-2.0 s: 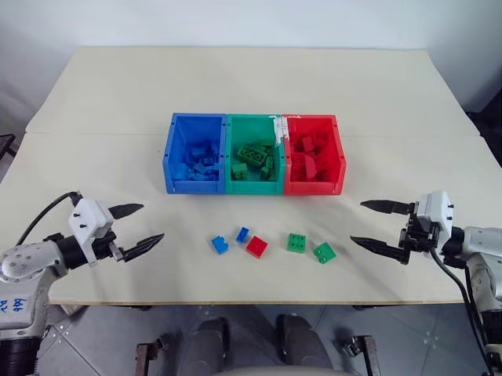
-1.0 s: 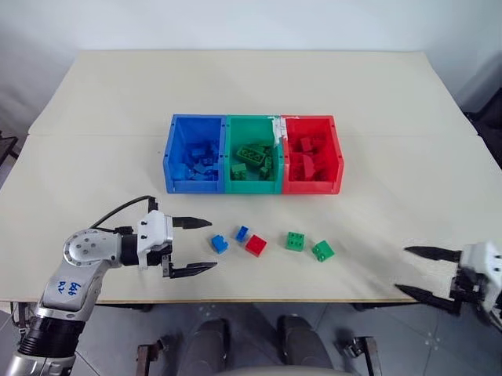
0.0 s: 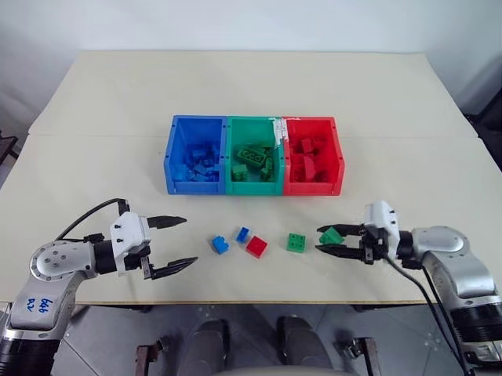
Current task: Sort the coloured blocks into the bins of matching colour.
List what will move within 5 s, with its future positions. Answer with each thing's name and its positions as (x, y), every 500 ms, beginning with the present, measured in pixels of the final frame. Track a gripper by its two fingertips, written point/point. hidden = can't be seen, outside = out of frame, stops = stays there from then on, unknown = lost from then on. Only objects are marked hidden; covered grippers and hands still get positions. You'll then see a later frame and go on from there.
green square block: (331, 237) (256, 154) (252, 175) (250, 176) (245, 179) (251, 179) (246, 179) (252, 179) (256, 179) (253, 179) (246, 181)
green square block: (296, 243) (293, 243) (295, 244) (294, 243) (289, 242) (296, 246) (286, 206) (246, 142) (254, 167) (252, 166) (243, 168)
left gripper: (187, 220)/(198, 258) (161, 219)/(181, 249) (157, 219)/(181, 249) (191, 210)/(205, 244) (199, 211)/(209, 249) (174, 227)/(189, 262) (172, 216)/(190, 250) (164, 222)/(187, 253) (178, 216)/(198, 249) (202, 210)/(211, 247) (183, 213)/(195, 249)
right gripper: (317, 230)/(315, 247) (257, 145)/(238, 164) (256, 129)/(239, 162) (358, 189)/(339, 219) (366, 204)/(352, 240) (287, 230)/(287, 262) (281, 198)/(278, 214) (246, 132)/(237, 152) (300, 155)/(289, 190) (364, 221)/(354, 257) (304, 214)/(302, 251)

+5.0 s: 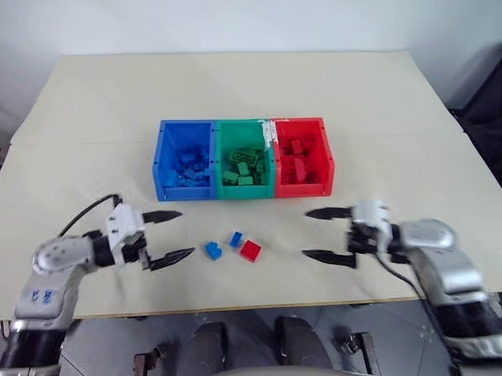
green square block: (246, 181) (258, 181) (258, 180) (254, 180) (254, 180) (255, 180) (254, 179) (260, 179) stops
green square block: (243, 168) (256, 168) (256, 168) (253, 168) (252, 168) (253, 168) (252, 168) (258, 167) stops
red square block: (250, 251) (261, 251) (278, 238) (299, 197) (311, 178) (322, 162) (321, 162) (328, 163) stops
small blue block: (235, 240) (247, 240) (247, 239) (244, 238) (243, 238) (244, 239) (243, 238) (248, 237) stops
light blue square block: (213, 251) (224, 250) (224, 248) (221, 249) (221, 249) (222, 249) (221, 248) (225, 247) stops
left gripper: (183, 213)/(195, 249) (173, 233)/(190, 268) (179, 220)/(198, 255) (171, 219)/(187, 254) (152, 229)/(167, 264) (141, 233)/(155, 268) (214, 230)/(227, 266) (223, 227)/(236, 260) (235, 210)/(243, 247) (251, 219)/(255, 254) (254, 231)/(256, 249)
right gripper: (304, 214)/(302, 251) (256, 230)/(251, 264) (276, 229)/(272, 247) (304, 203)/(301, 229) (324, 203)/(325, 239) (345, 205)/(349, 251) (347, 210)/(350, 255) (338, 205)/(339, 251) (336, 212)/(339, 257) (338, 222)/(340, 266) (338, 219)/(340, 263)

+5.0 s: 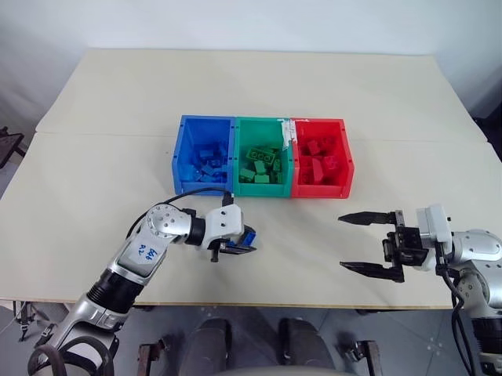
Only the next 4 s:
small blue block: (249, 238) (223, 186) (203, 155) (198, 157) (202, 156) (200, 156) stops
light blue square block: (227, 245) (225, 242) (224, 243) (221, 244) (224, 244) (221, 238) (216, 209) (211, 180) (206, 163)
left gripper: (254, 231)/(256, 249) (231, 173)/(238, 194) (206, 136)/(220, 156) (145, 179)/(168, 209) (134, 227)/(153, 259) (209, 212)/(220, 246) (201, 181)/(216, 214) (193, 149)/(213, 182) (172, 151)/(194, 183)
right gripper: (338, 219)/(340, 263) (337, 215)/(339, 258) (336, 211)/(337, 255) (335, 204)/(335, 247) (338, 199)/(337, 241) (341, 200)/(340, 243) (339, 199)/(337, 243) (336, 197)/(333, 242) (333, 198)/(329, 242)

